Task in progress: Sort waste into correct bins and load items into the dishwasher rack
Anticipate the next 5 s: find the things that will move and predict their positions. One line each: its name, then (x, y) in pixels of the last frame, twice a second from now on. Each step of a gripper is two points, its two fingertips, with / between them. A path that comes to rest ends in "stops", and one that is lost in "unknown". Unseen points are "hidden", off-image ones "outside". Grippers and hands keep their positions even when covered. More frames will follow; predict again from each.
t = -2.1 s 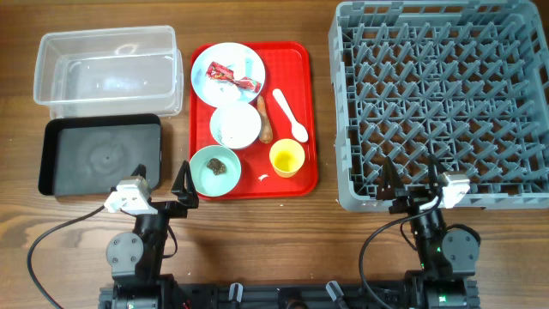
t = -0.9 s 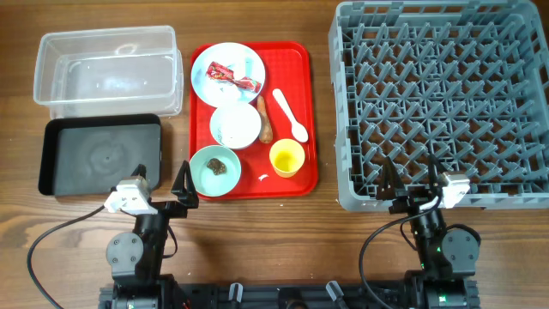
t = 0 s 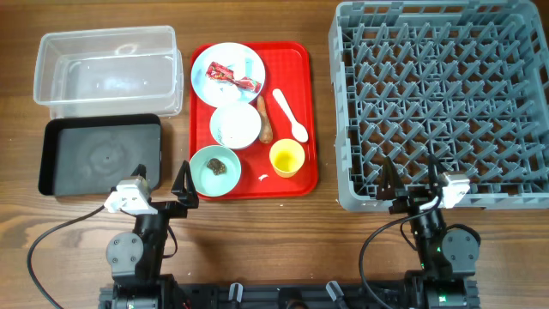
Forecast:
red candy wrapper: (232, 77) (232, 77) (232, 77) (232, 77) (232, 77) (232, 77) (233, 82) (221, 57) (208, 28) (180, 45) (150, 68)
crumpled white napkin: (224, 89) (224, 89) (224, 89) (224, 89) (224, 89) (224, 89) hidden hidden (193, 47) hidden hidden
robot's left gripper: (144, 165)/(185, 162) (144, 165)/(185, 162) (155, 158)/(196, 164) (133, 108)/(182, 112) (186, 35)/(230, 37) (208, 58)/(245, 61) (215, 72)/(247, 82) (232, 75)/(232, 75) (204, 17)/(204, 17) (120, 23)/(122, 23) (103, 44)/(143, 35)
robot's right gripper: (387, 158)/(428, 156) (387, 158)/(428, 156) (385, 158)/(428, 146) (394, 138)/(446, 122) (380, 110)/(424, 104) (368, 115)/(409, 111) (366, 117)/(406, 115) stops

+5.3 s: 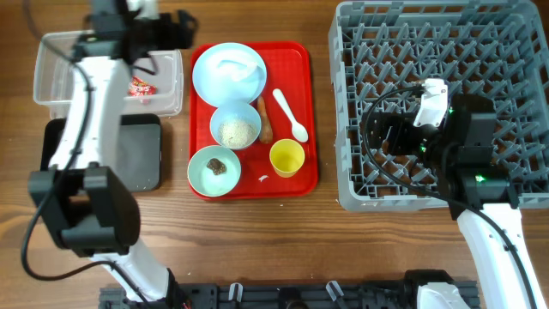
twisted white tissue strip: (237, 68) hidden hidden hidden hidden (156, 68) hidden hidden hidden (156, 68) (156, 68)
robot's left gripper: (166, 24)/(202, 25) (226, 52)/(258, 59) (234, 66)/(245, 68) (227, 53)/(227, 53) (156, 42)/(156, 41) (128, 57)/(170, 52) (189, 80)/(231, 80) (241, 117)/(264, 126) (245, 134)/(257, 140) (248, 143)/(254, 146) (251, 139)/(251, 139)

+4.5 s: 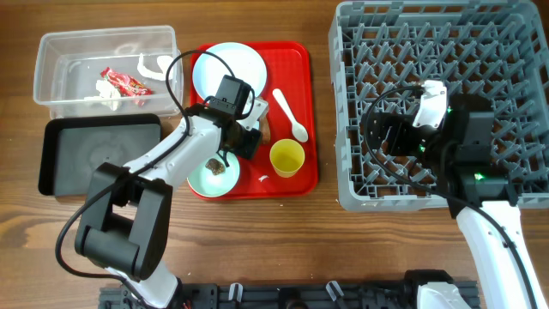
light blue bowl: (235, 125) (235, 122) (228, 113) (174, 120) (125, 130) (115, 131) (109, 127) (95, 123) (96, 123) (116, 121) (201, 110)
white rice: hidden hidden hidden hidden (111, 144) (106, 146) (110, 158) (105, 160) stops
robot's left gripper: (248, 143)/(254, 146) (251, 138)/(252, 138) (256, 109)/(256, 109) (187, 115)/(187, 115) (130, 111)/(130, 111) (113, 115)/(113, 115) (99, 113)/(99, 113) (79, 111)/(79, 111) (80, 111)/(80, 111) (96, 105)/(96, 104) (223, 82)/(223, 82)

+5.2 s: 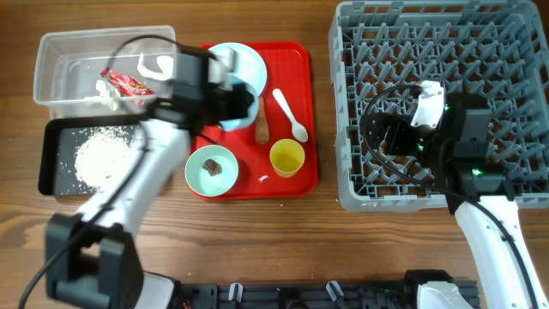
light blue bowl: (234, 106) (221, 118) (218, 120) (218, 121) (217, 122) (219, 126) stops
mint green bowl: (212, 171) (212, 171) (212, 171) (213, 172) (214, 175) (224, 160) (171, 142) (131, 124) (125, 124) (137, 123) (166, 133)
dark brown food scrap: (212, 167) (212, 167) (212, 167) hidden hidden hidden hidden (130, 134) hidden (127, 154) (127, 154)
robot's left gripper: (253, 100)/(253, 100) (246, 124)/(246, 124) (225, 119)/(251, 123) (229, 163)/(251, 164) (241, 177)/(241, 177) (250, 158)/(251, 158) (181, 127)/(181, 127) (129, 109)/(129, 109) (111, 112)/(111, 112) (112, 113)/(112, 113) (193, 124)/(193, 124)

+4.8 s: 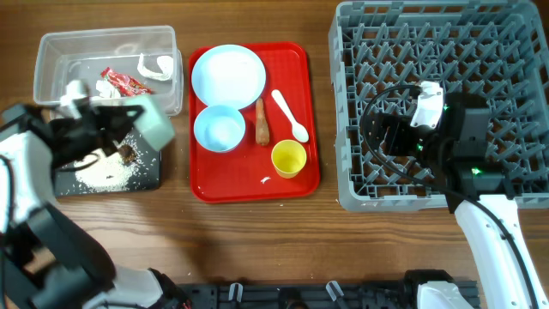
mint green bowl: (152, 122) (186, 148) (220, 175) (217, 173) stops
robot's left gripper: (143, 109)/(143, 109) (230, 157)/(230, 157) (249, 175)/(249, 175) (239, 178)/(246, 179) (234, 170)/(257, 171) (262, 121)/(291, 124) (258, 112)/(281, 112) (255, 116)/(275, 116) (256, 122)/(269, 123) (261, 121)/(263, 122) (222, 99)/(225, 99)

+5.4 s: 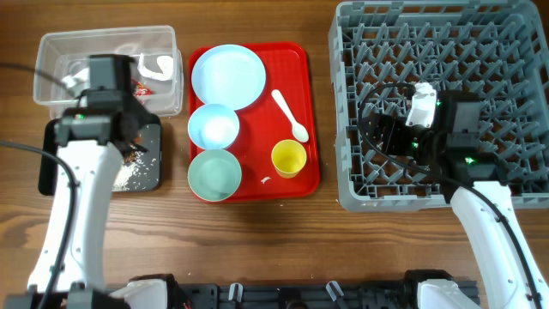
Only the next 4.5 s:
yellow cup: (288, 159) (288, 159) (288, 159) (288, 159) (288, 159) (290, 157) (292, 150) (290, 125) (284, 107) (281, 109)
robot's left gripper: (117, 121)/(120, 118) (109, 148)/(111, 145) (106, 168)/(124, 147) (153, 119)/(177, 106) (261, 132)/(290, 138) (273, 146)/(279, 147) (280, 151)/(281, 151) (270, 119)/(270, 119) (269, 106)/(269, 106) (269, 107)/(269, 107)
robot's right gripper: (359, 123)/(395, 127) (359, 123)/(395, 127) (359, 123)/(395, 126) (359, 123)/(395, 127) (359, 124)/(395, 129) (359, 124)/(395, 129) (359, 124)/(395, 130) (341, 114)/(367, 111) (311, 121)/(329, 100) (288, 134)/(299, 104)

